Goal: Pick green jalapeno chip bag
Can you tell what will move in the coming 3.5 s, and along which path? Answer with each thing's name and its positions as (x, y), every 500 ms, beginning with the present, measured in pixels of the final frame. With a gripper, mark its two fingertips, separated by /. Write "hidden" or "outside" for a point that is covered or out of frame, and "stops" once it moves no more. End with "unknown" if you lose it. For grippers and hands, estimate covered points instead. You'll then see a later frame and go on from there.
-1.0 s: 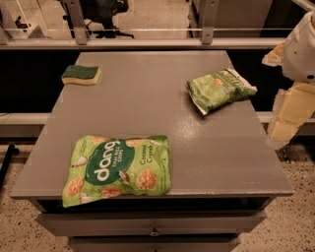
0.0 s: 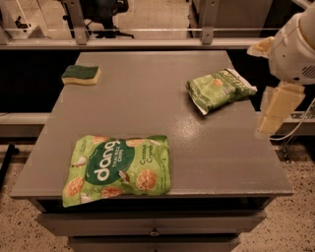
green jalapeno chip bag: (220, 91) (220, 91) (220, 91) (220, 91) (220, 91) (220, 88) (219, 84) (218, 80)
robot gripper: (261, 136)/(249, 51) (240, 123)/(226, 47) (220, 109)/(204, 43) (215, 109)/(199, 50) (218, 111)/(201, 59) (213, 104)/(203, 69) (211, 94)/(203, 71) (211, 87)/(202, 70)

